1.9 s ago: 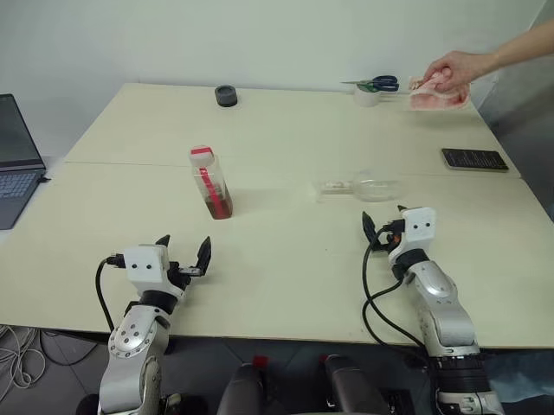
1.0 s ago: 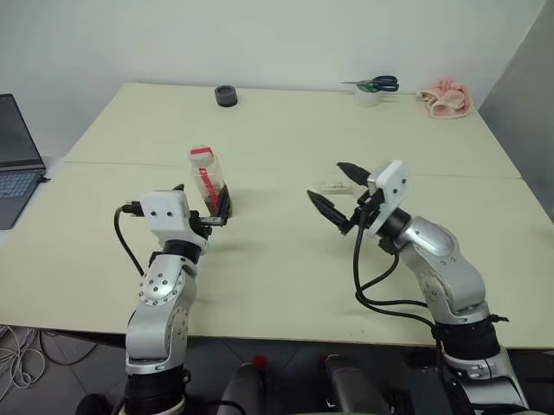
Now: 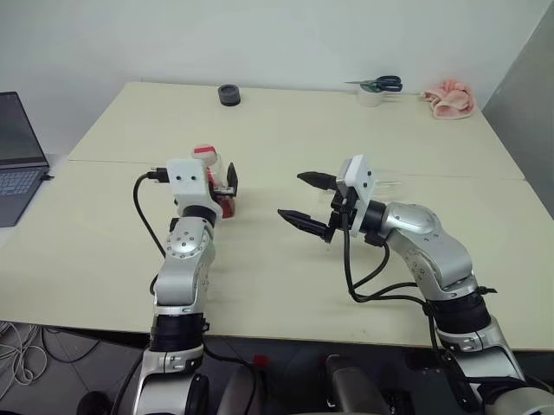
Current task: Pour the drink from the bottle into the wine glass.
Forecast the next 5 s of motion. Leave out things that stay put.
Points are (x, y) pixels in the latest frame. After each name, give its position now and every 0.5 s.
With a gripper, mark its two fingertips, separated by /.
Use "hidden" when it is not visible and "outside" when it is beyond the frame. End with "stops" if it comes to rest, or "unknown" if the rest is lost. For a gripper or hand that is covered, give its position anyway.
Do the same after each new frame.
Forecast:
clear drink bottle with red tape: (212, 184) (212, 184) (215, 182) (247, 187) (275, 192) (277, 194) (287, 199) stops
white bottle cap with red stripe: (204, 154) (204, 154) (208, 152) (244, 157) (274, 161) (277, 163) (283, 169) stops
left gripper: (190, 163)/(231, 163) (193, 160)/(233, 159) (200, 162)/(225, 159) (237, 169)/(260, 175) (266, 175)/(289, 187) (267, 175)/(291, 187) (277, 177)/(304, 190) stops
right gripper: (278, 210)/(297, 176) (277, 212)/(297, 177) (280, 185)/(304, 154) (262, 176)/(288, 150) (251, 167)/(275, 148) (258, 163)/(274, 151) (268, 178)/(272, 158) (266, 177)/(283, 148) (262, 176)/(287, 147) (267, 171)/(282, 156) (273, 181)/(274, 162)

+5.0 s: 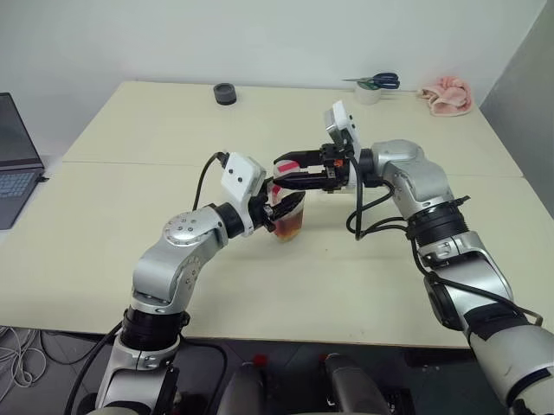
clear drink bottle with red tape: (287, 201) (288, 203) (289, 204) (289, 204) (293, 208) (290, 207) (287, 203) (286, 197) (286, 196) (278, 195) (281, 198)
white bottle cap with red stripe: (287, 169) (288, 171) (290, 172) (289, 173) (294, 176) (289, 178) (284, 174) (283, 168) (283, 166) (274, 165) (278, 167)
left gripper: (278, 178)/(305, 192) (279, 180)/(305, 194) (279, 182)/(305, 197) (280, 182)/(305, 196) (285, 184)/(311, 199) (281, 185)/(307, 200) (277, 182)/(303, 197) (275, 177)/(299, 192) (275, 176)/(300, 192) (267, 174)/(293, 188) (271, 176)/(296, 190)
right gripper: (273, 181)/(274, 162) (270, 180)/(280, 157) (268, 180)/(287, 153) (272, 176)/(289, 158) (281, 179)/(292, 164) (280, 184)/(283, 167) (282, 185)/(294, 162) (279, 182)/(304, 155) (271, 172)/(291, 156) (263, 171)/(279, 156) (272, 176)/(279, 158)

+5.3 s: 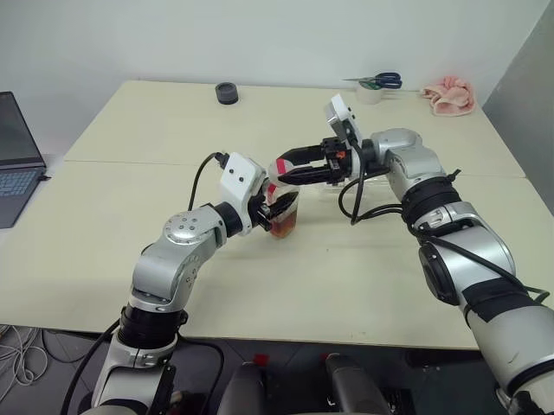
white bottle cap with red stripe: (280, 169) (280, 169) (283, 166) (283, 166) (282, 165) (282, 166) (283, 167) (284, 169) (285, 168) (284, 166) (305, 140)
right gripper: (278, 178)/(279, 158) (284, 175)/(290, 148) (275, 170)/(290, 139) (265, 173)/(284, 142) (262, 175)/(283, 146) (267, 177)/(287, 148) (274, 184)/(292, 155) (281, 192)/(297, 161) (270, 180)/(287, 151) (269, 172)/(281, 153) (291, 144)/(301, 128)

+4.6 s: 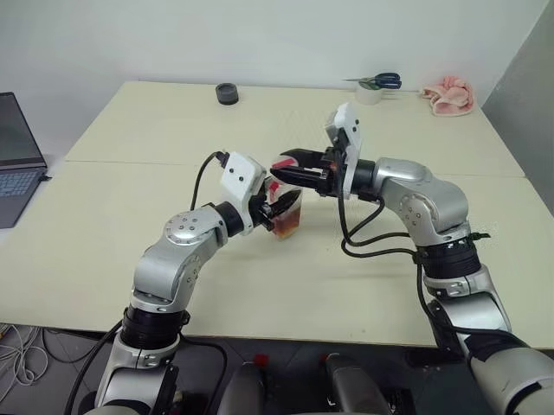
clear drink bottle with red tape: (286, 200) (286, 200) (291, 197) (291, 195) (266, 184) (217, 171) (197, 174) (198, 179) (196, 179) (192, 180) (190, 181)
white bottle cap with red stripe: (284, 166) (311, 133) (414, 189) (456, 213) hidden (468, 220) (466, 219) hidden hidden hidden (456, 214)
left gripper: (276, 177)/(301, 190) (276, 177)/(303, 191) (280, 174)/(307, 189) (281, 172)/(307, 187) (254, 163)/(280, 175) (199, 153)/(227, 157) (178, 161)/(207, 161) (175, 186)/(209, 188) (192, 196)/(226, 205) (226, 192)/(255, 215) (243, 190)/(270, 220)
right gripper: (269, 170)/(280, 154) (296, 137)/(306, 121) (404, 191)/(419, 184) (438, 209)/(470, 206) (393, 176)/(430, 165) (309, 183)/(335, 155) (271, 201)/(291, 168) (279, 198)/(300, 167) (302, 192)/(322, 174) (332, 184)/(351, 190) (342, 179)/(360, 199)

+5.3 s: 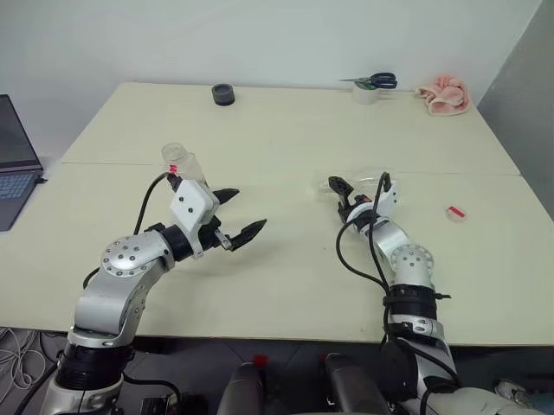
clear wine glass: (361, 186) (361, 186) (361, 184) (325, 130) (278, 178) (278, 182) (279, 182) (281, 182) (283, 183) (288, 183) (288, 183)
left gripper: (240, 190)/(267, 220) (235, 190)/(263, 218) (231, 192)/(260, 220) (227, 190)/(256, 218) (208, 190)/(241, 210) (204, 192)/(240, 212) (200, 193)/(236, 211) (176, 202)/(214, 214) (161, 197)/(200, 206) (158, 176)/(198, 186) (167, 154)/(207, 165)
right gripper: (331, 178)/(348, 198) (330, 164)/(345, 194) (341, 175)/(345, 189) (305, 143)/(319, 147) (272, 195)/(283, 192) (269, 201)/(284, 195) (267, 213)/(296, 193) (314, 210)/(335, 181) (323, 182)/(336, 140) (285, 171)/(294, 124) (285, 176)/(294, 129)

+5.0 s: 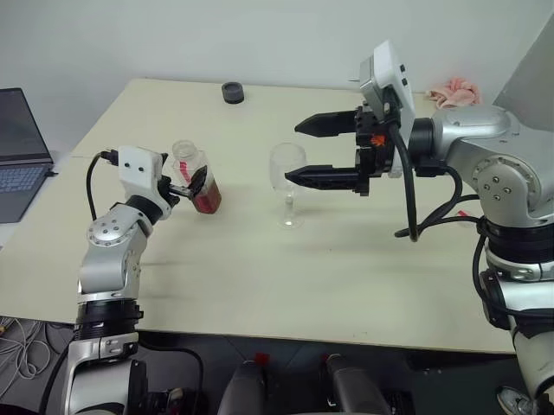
clear drink bottle with red tape: (197, 178) (197, 178) (212, 160) (229, 140) (246, 120) (250, 115) (252, 111) (253, 108) (252, 104) (250, 98) (248, 93)
left gripper: (167, 154)/(207, 165) (173, 152)/(212, 163) (208, 142)/(226, 153) (237, 123)/(245, 142) (266, 105)/(264, 132) (271, 105)/(267, 132) (274, 102)/(268, 129) (276, 100)/(270, 127) (275, 97)/(269, 123) (276, 91)/(269, 118) (274, 86)/(267, 114)
right gripper: (285, 176)/(294, 129) (275, 174)/(288, 127) (300, 188)/(317, 144) (331, 206)/(352, 166) (362, 225)/(387, 188) (361, 218)/(387, 182) (358, 217)/(385, 182) (358, 214)/(386, 180) (358, 213)/(386, 178) (358, 208)/(387, 174) (357, 207)/(386, 174)

